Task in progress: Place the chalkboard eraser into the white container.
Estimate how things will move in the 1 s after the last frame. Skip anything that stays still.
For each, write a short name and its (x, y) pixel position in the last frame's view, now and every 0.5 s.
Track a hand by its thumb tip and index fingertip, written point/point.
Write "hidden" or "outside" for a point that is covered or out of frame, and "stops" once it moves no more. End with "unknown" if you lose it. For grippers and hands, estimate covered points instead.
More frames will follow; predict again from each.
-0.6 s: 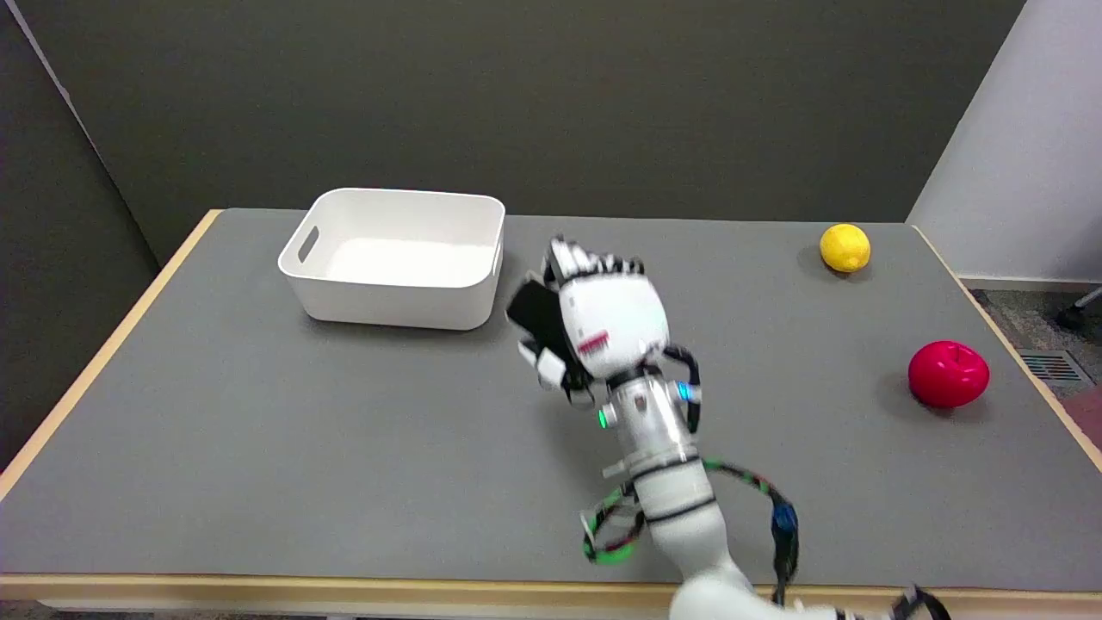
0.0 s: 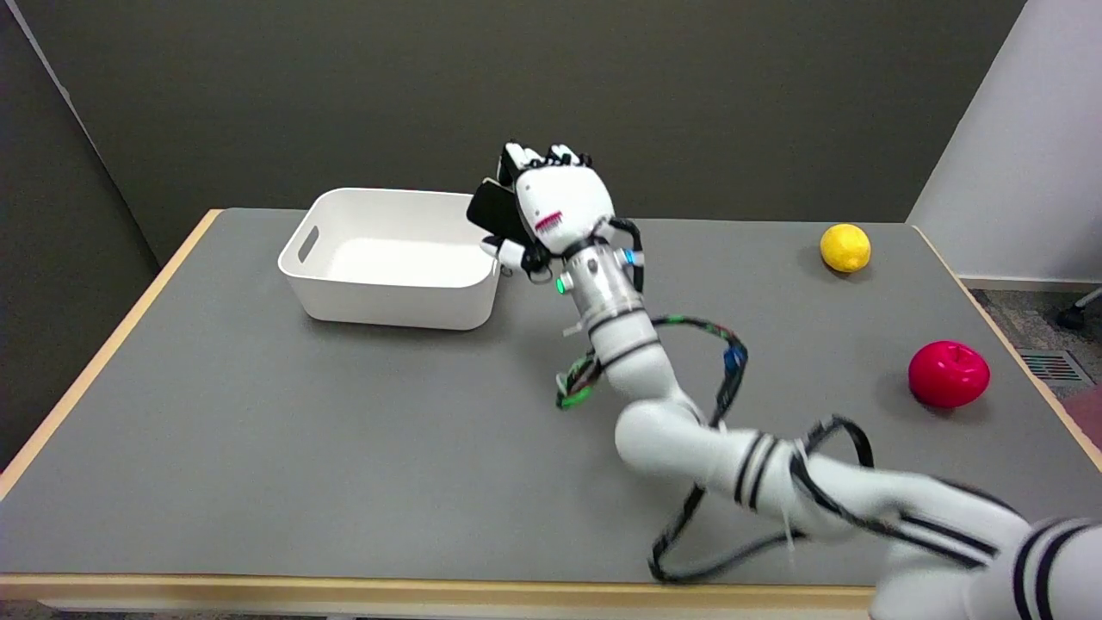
black chalkboard eraser: (506, 215) (506, 195) (460, 214)
white five-fingered robot hand: (486, 243)/(499, 183) (489, 215)/(504, 165) (441, 240)/(458, 189)

